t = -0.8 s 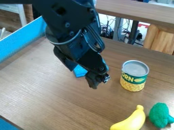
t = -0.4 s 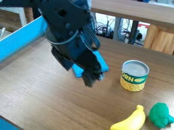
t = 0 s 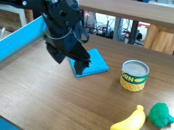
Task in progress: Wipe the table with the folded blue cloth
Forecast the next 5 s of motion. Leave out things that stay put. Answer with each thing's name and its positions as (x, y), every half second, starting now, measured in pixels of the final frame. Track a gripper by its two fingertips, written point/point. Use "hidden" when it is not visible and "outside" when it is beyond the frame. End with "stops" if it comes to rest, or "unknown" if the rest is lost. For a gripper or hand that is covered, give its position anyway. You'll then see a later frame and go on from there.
folded blue cloth: (88, 63) (88, 63) (88, 63) (86, 64) (76, 69) (62, 79) (50, 90) (54, 92) (55, 90) (55, 81) (55, 72)
black robot gripper: (60, 64)/(79, 74) (69, 59)/(86, 67) (77, 60)/(92, 67) (82, 61)/(96, 67) (71, 66)/(85, 73) (57, 76)/(72, 83) (46, 87)/(61, 96) (50, 87)/(65, 98) (53, 84)/(68, 95) (53, 76)/(67, 84) (53, 67)/(67, 74)

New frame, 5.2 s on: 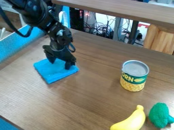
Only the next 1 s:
folded blue cloth: (55, 68) (47, 81) (47, 88)
black robot gripper: (52, 64)/(67, 69) (44, 75)/(59, 82) (44, 80)/(60, 85)

